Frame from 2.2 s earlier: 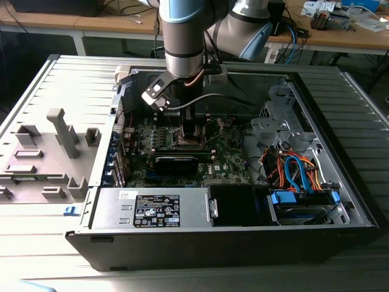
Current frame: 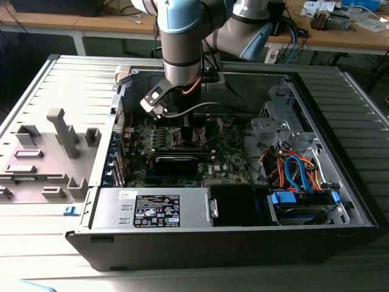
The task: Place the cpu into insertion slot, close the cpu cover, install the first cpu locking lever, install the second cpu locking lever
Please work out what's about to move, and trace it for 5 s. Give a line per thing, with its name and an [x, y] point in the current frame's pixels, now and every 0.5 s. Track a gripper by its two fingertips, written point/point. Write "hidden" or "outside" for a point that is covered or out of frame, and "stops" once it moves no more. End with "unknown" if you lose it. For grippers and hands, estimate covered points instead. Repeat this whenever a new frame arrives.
gripper: [187, 144]/[186, 132] [187, 144]/[186, 132] [187, 144]/[186, 132] [186, 144]/[185, 132] [186, 144]/[185, 132] [186, 145]/[185, 131] [186, 143]/[185, 130] [187, 140]/[186, 126] [190, 138]/[190, 131] stops

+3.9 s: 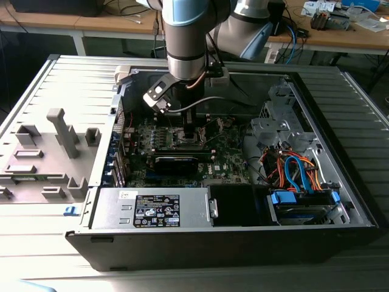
gripper: [190, 138]/[189, 130] [190, 135]/[190, 135] [189, 136]/[189, 136] [189, 137]/[189, 137] [190, 133]/[190, 133] [191, 132]/[191, 132] [193, 128]/[193, 128] [194, 123]/[194, 123] [194, 120]/[194, 120] [195, 116]/[195, 116] [195, 116]/[195, 115]

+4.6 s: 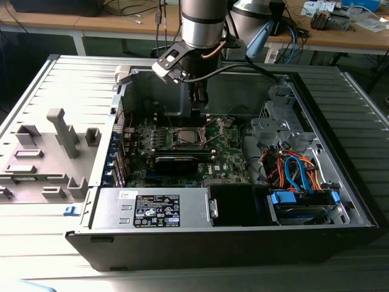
gripper: [195, 116]/[195, 116] [195, 116]/[195, 115] [195, 116]/[195, 115] [195, 116]/[195, 116] [199, 117]/[199, 117] [204, 117]/[204, 117] [207, 118]/[207, 117] [212, 118]/[212, 118] [218, 119]/[218, 119] [224, 121]/[224, 120] [227, 122]/[227, 121]

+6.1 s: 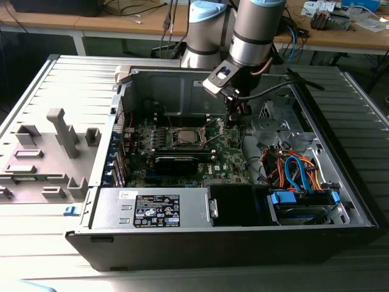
metal CPU socket cover: [211, 131] [211, 131] [210, 130] [208, 129] [203, 131] [197, 133] [192, 135] [188, 136] stops
gripper: [230, 124]/[230, 124] [229, 126]/[229, 126] [227, 126]/[227, 126] [222, 126]/[222, 126] [213, 126]/[213, 126] [210, 126]/[210, 126] [203, 126]/[203, 126] [192, 129]/[192, 129] [186, 133]/[186, 133] [183, 135]/[183, 135] [182, 136]/[182, 136]

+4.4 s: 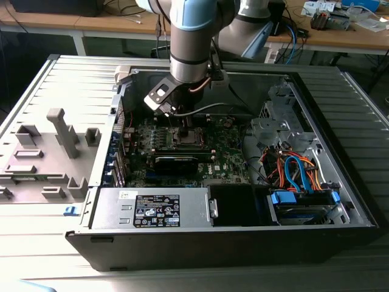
gripper: [183, 135]/[183, 135] [182, 136]/[182, 136] [182, 136]/[182, 136] [192, 131]/[192, 131] [192, 129]/[192, 129] [192, 126]/[192, 126] [193, 124]/[192, 124] stops

